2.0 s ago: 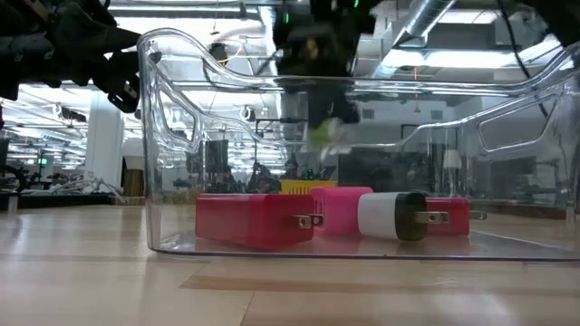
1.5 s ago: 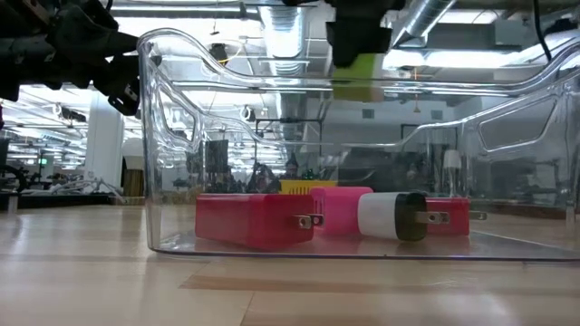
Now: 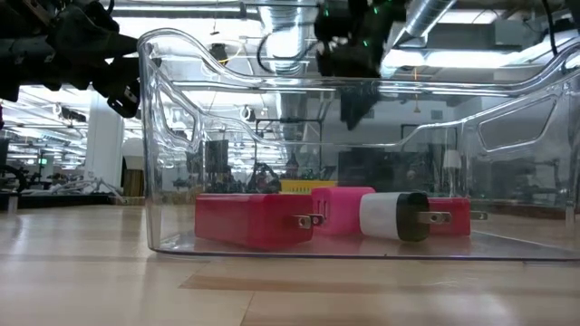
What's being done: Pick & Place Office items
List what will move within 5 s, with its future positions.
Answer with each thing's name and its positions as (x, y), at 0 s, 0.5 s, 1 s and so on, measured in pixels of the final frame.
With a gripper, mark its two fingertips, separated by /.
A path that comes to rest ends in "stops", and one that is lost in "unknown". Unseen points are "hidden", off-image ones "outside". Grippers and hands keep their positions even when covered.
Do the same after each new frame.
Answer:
pink charger plug: hidden hidden hidden hidden hidden hidden hidden (382, 90) (399, 53) (363, 109) (372, 177)
robot's right gripper: (340, 116)/(346, 123) (350, 157)/(355, 163) (350, 176)/(354, 178) (346, 176)/(349, 179) (349, 198)/(352, 199) (353, 214)/(356, 213) (360, 210)/(361, 210) (376, 104)/(375, 112) (402, 57)/(390, 75) (361, 112)/(351, 128) (384, 79)/(365, 114)

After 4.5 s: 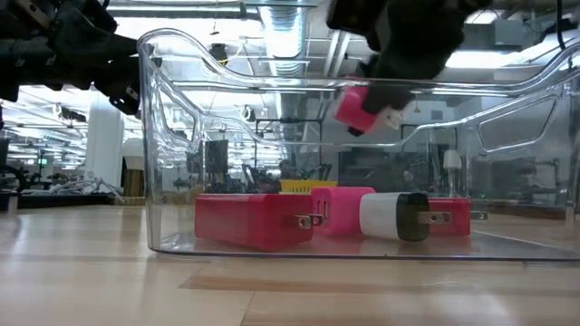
pink charger plug: (363, 109) (372, 177) hidden hidden hidden hidden hidden hidden hidden hidden hidden
robot's left gripper: (157, 61)/(146, 48) (158, 61)/(145, 49) (162, 68)/(150, 60) (138, 69)/(124, 59) (148, 88)/(139, 80) (150, 111)/(141, 105) stops
robot's right gripper: (361, 112)/(351, 128) (384, 79)/(365, 114) outside/(411, 28) outside/(464, 21) (540, 53)/(484, 92) (532, 90)/(480, 116) (544, 59)/(489, 81) (500, 58)/(464, 72) (481, 67)/(455, 74) (478, 16)/(456, 31) (479, 15)/(456, 30)

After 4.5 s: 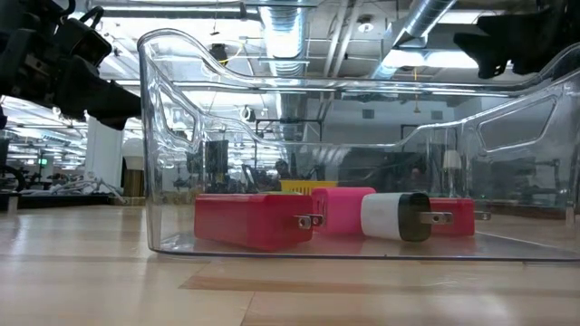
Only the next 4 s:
robot's right gripper: (478, 16)/(456, 31) (479, 15)/(456, 30) (476, 34)/(452, 49) (476, 71)/(452, 89) stops

